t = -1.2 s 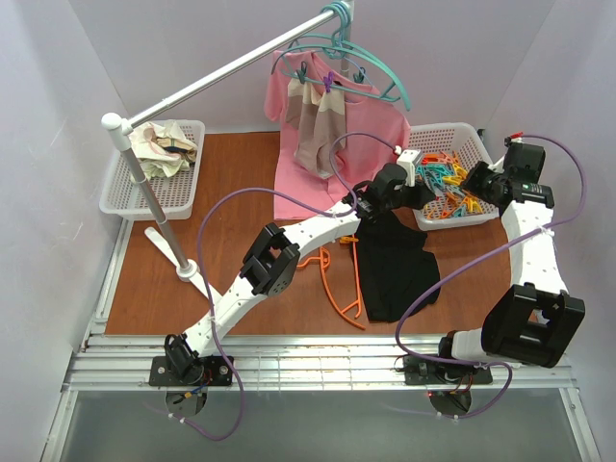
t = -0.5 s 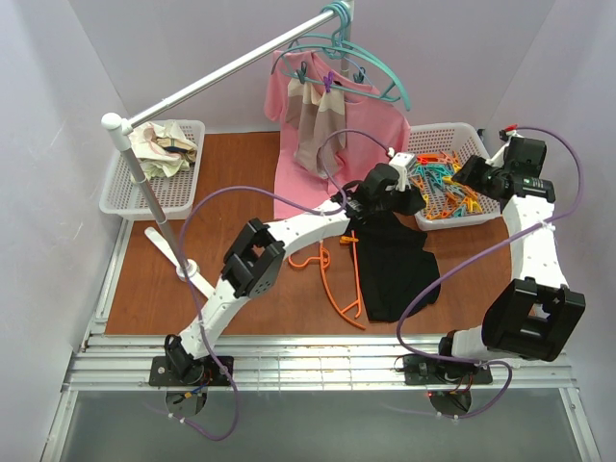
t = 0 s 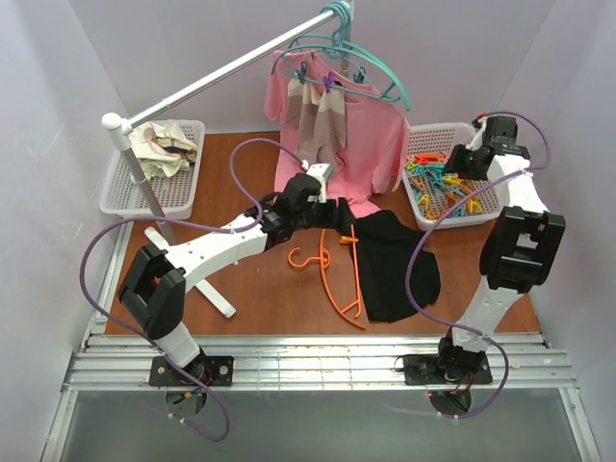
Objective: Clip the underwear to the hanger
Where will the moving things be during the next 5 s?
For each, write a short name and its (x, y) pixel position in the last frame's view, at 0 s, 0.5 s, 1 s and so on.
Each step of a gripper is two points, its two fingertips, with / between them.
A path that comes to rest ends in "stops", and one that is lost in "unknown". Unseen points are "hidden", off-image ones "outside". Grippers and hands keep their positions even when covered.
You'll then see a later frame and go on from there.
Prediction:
left gripper: (353, 220)/(350, 232) (350, 220)/(348, 233) (350, 220)/(348, 232) (349, 220)/(347, 231) (349, 218)/(347, 230) (335, 231)/(333, 241) (320, 244)/(319, 252) (325, 253)/(323, 261) (358, 256)/(354, 266) (383, 258)/(378, 268) (392, 256)/(387, 267)
right gripper: (444, 169)/(449, 175) (429, 172)/(435, 177) (426, 178)/(432, 183) (427, 177)/(434, 181) (434, 170)/(441, 175) (407, 200)/(413, 206) (380, 230)/(386, 237) (374, 243)/(380, 251) (401, 231)/(406, 239) (418, 228)/(423, 235) (420, 233)/(425, 240)

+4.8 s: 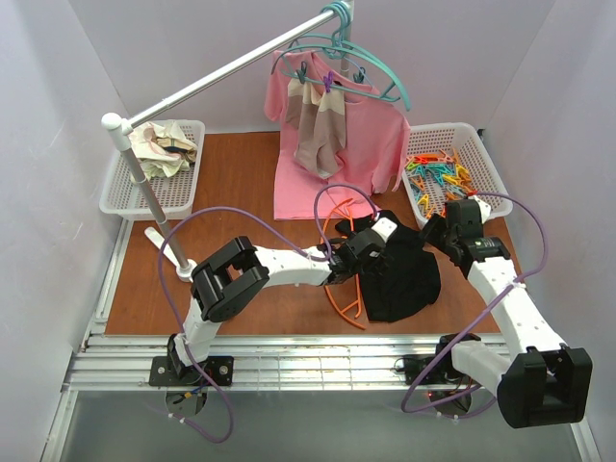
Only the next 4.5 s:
teal clothespin: hidden hidden hidden hidden (380, 234) (372, 241) (364, 247) stops
left gripper: (391, 257)/(386, 268) (394, 255)/(388, 267) (389, 257)/(384, 268) (389, 257)/(384, 268) (377, 235)/(372, 243) (366, 241)/(363, 248) (357, 248)/(356, 252) stops
right gripper: (420, 233)/(424, 240) (422, 234)/(426, 241) (422, 234)/(426, 241) (422, 234)/(426, 241) (413, 225)/(417, 233) (389, 230)/(392, 236) (368, 236)/(370, 240) (366, 239)/(367, 244) stops

